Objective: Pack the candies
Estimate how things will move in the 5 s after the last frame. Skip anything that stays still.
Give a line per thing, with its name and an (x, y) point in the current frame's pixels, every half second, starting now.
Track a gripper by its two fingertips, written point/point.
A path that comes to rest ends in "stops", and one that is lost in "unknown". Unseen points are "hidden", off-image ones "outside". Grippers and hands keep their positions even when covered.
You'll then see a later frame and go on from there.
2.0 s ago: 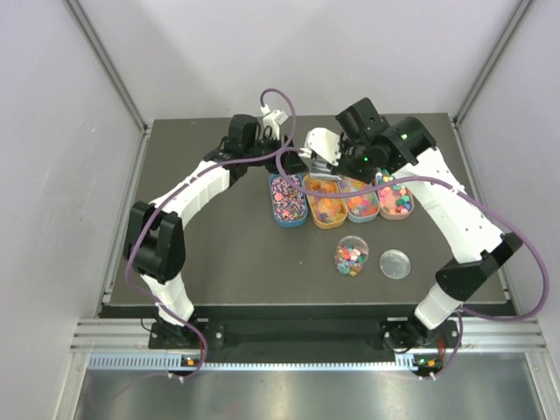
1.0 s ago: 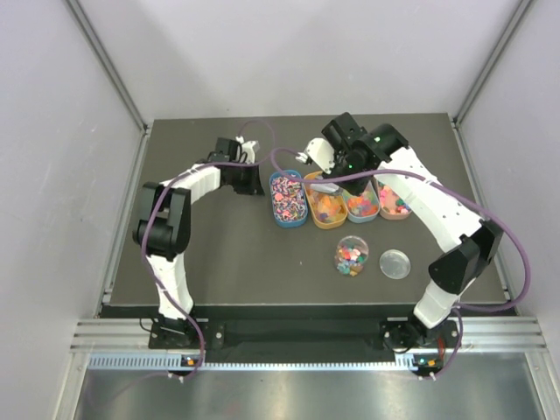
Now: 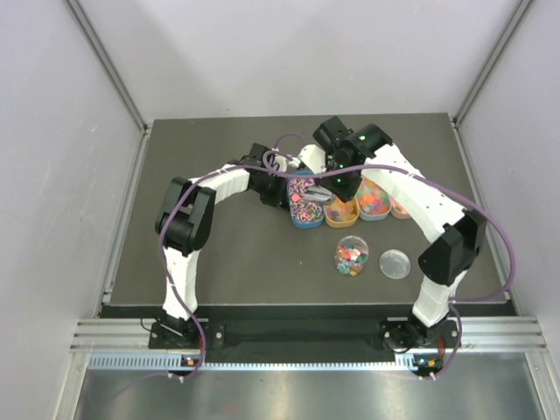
metal scoop: (318, 195) (316, 194) (313, 196) (323, 207) (329, 213) (325, 217) (322, 216) stops
robot's left gripper: (289, 209)/(289, 209) (294, 208)/(294, 208) (295, 204)/(295, 204) (295, 202)/(295, 202) (295, 201)/(295, 201) (295, 201)/(295, 201) (297, 202)/(297, 202) (296, 204)/(296, 204) (295, 205)/(295, 205) (296, 217)/(296, 217) (298, 220)/(298, 220)
robot's right gripper: (344, 199)/(345, 197) (339, 212)/(340, 210) (332, 201)/(333, 199) (345, 216)/(347, 215) (346, 224)/(348, 223) (342, 224)/(343, 223) (339, 228)/(341, 226) (335, 228)/(337, 226) (334, 232)/(336, 230) (337, 237)/(339, 236) (341, 231)/(342, 230)

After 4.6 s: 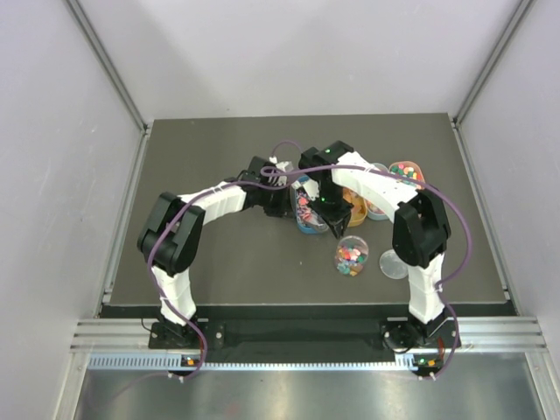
blue tray of lollipops: (310, 205) (311, 204) (311, 204) (310, 203) (309, 203) (307, 202) (305, 201) (302, 201) (303, 200) (301, 199) (304, 194)
metal scoop: (318, 218) (319, 216) (318, 215) (316, 214) (314, 213) (312, 211) (310, 208) (310, 205) (312, 202) (310, 197) (306, 189)
pink lollipop: (303, 200) (303, 200) (303, 200) (302, 199) (301, 198) (299, 197) (296, 196) (294, 194) (293, 192) (291, 188) (294, 183)
robot's left gripper: (297, 218)/(297, 218) (299, 220)/(299, 220) (300, 221)/(300, 221) (300, 222)/(300, 222) (301, 222)/(301, 222) (300, 223)/(300, 223) (298, 220)/(298, 220) (284, 197)/(287, 196) (276, 169)/(279, 168) (278, 180)/(281, 180) (282, 176)/(284, 176)
robot's right gripper: (339, 236)/(340, 235) (341, 232)/(343, 231) (335, 234)/(337, 233) (334, 236)/(336, 234) (332, 237)/(334, 237) (329, 238)/(331, 237) (325, 237)/(326, 236) (325, 234)/(327, 233) (332, 232)/(334, 231) (331, 225)/(332, 224) (327, 220)/(328, 219)

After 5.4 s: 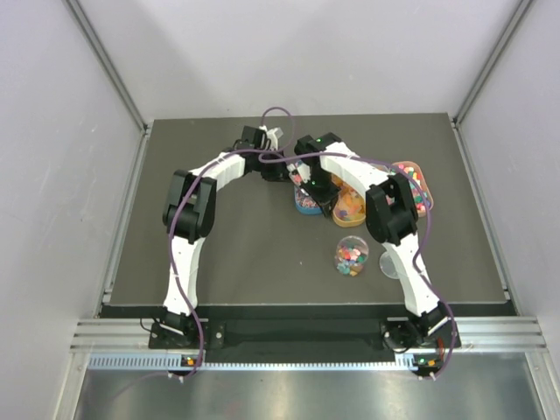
metal scoop: (304, 180) (312, 166) (325, 174) (344, 210) (363, 246) (362, 249) (357, 246) (353, 239) (349, 228) (346, 217) (324, 193)
pink lollipop: (295, 176) (295, 168) stops
robot's left gripper: (291, 180)/(293, 179) (283, 175)/(285, 174) (277, 171)/(280, 171) (258, 166)/(262, 166) (258, 167)/(261, 167) (256, 169)/(259, 169) (256, 170)/(259, 169) (255, 169)/(259, 169) (255, 169)/(259, 168) (258, 168)/(261, 168) (277, 132)/(282, 131)
robot's right gripper: (328, 215)/(329, 214) (329, 201)/(331, 200) (345, 183)/(347, 181) (406, 210)/(406, 208) (430, 227)/(429, 225) (430, 216)/(428, 214) (421, 208)/(420, 206) (415, 200)/(414, 197) (412, 201)/(411, 199) (406, 191)/(405, 189) (370, 184)/(370, 181)

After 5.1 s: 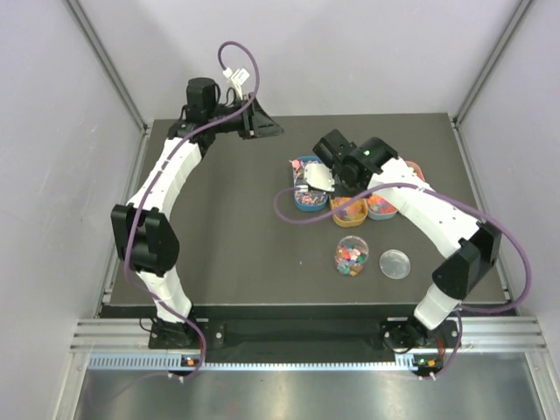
metal scoop: (318, 187) (313, 174) (317, 170) (327, 163) (339, 162) (352, 160) (355, 167) (358, 172) stops
robot's left gripper: (280, 131)/(285, 130) (301, 163)/(306, 163) (299, 166)/(305, 166) (303, 166)/(308, 167) (281, 123)/(288, 127) (287, 157)/(293, 161) (292, 147)/(301, 153) (298, 143)/(307, 150) (300, 141)/(308, 148) (303, 147)/(309, 154) (304, 159)/(308, 164)
robot's right gripper: (367, 187)/(367, 184) (358, 184)/(359, 181) (357, 176)/(358, 173) (350, 158)/(351, 155) (364, 165)/(365, 162) (374, 162)/(375, 160) (378, 170)/(379, 168) (379, 173)/(381, 171) stops

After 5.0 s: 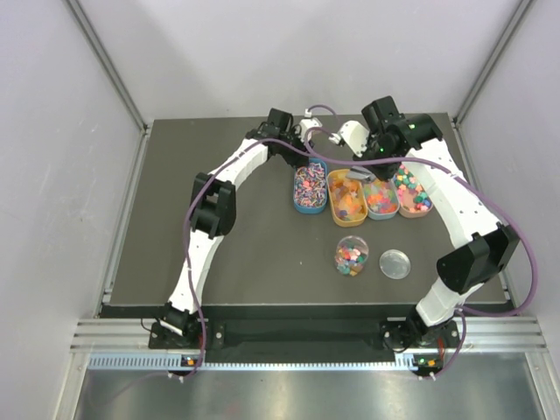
blue tray of lollipops: (310, 186) (313, 188) (312, 195) (313, 197) (313, 199) (313, 199) (313, 199) (313, 199) (314, 199) stops
metal scoop: (361, 175) (362, 176) (357, 181) (342, 195) (331, 204) (330, 206) (333, 207) (335, 209) (333, 210) (326, 209) (328, 208)
pink lollipop: (299, 167) (295, 168) (291, 174) (290, 176) (290, 177) (290, 177) (290, 177) (290, 177) (290, 177) hidden hidden
robot's left gripper: (304, 158)/(308, 164) (304, 162)/(304, 162) (301, 169)/(301, 169) (301, 172)/(301, 172) stops
robot's right gripper: (382, 176)/(383, 174) (384, 176)/(386, 174) (375, 183)/(376, 181) (353, 197)/(353, 195) (348, 197)/(348, 195) (343, 197)/(343, 195) (342, 200)/(342, 198) (355, 207)/(356, 205) (354, 205)/(354, 203) (358, 196)/(358, 194) (344, 195)/(344, 193)

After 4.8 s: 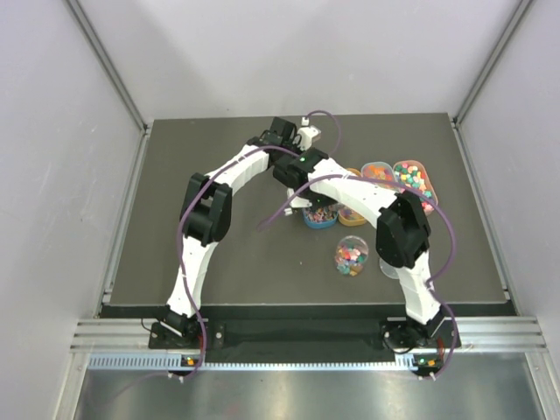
blue tray of lollipops: (317, 201) (317, 203) (316, 205) (315, 207) (313, 209) (311, 210) (310, 209) (303, 204) (309, 203) stops
metal scoop: (326, 207) (330, 211) (330, 213) (326, 215) (323, 216) (318, 217) (317, 217) (311, 211) (320, 212) (318, 207) (317, 207)
pink lollipop: hidden (293, 181) (293, 182) (293, 183) (293, 184) (293, 185) (292, 184) (286, 180) (284, 187) stops
robot's left gripper: (304, 175)/(304, 175) (304, 177)/(304, 177) (304, 177)/(304, 177) (305, 178)/(305, 178) (306, 181)/(306, 181) (305, 181)/(305, 181) (302, 180)/(302, 180) (296, 175)/(296, 175) stops
robot's right gripper: (350, 193)/(350, 191) (353, 207)/(354, 205) (350, 218)/(351, 216) (344, 222)/(345, 221) (339, 234)/(340, 233) (330, 239)/(332, 238) (331, 240)/(332, 239) (323, 231)/(325, 230) (335, 232)/(337, 231) (333, 226)/(335, 225) (337, 229)/(339, 228)

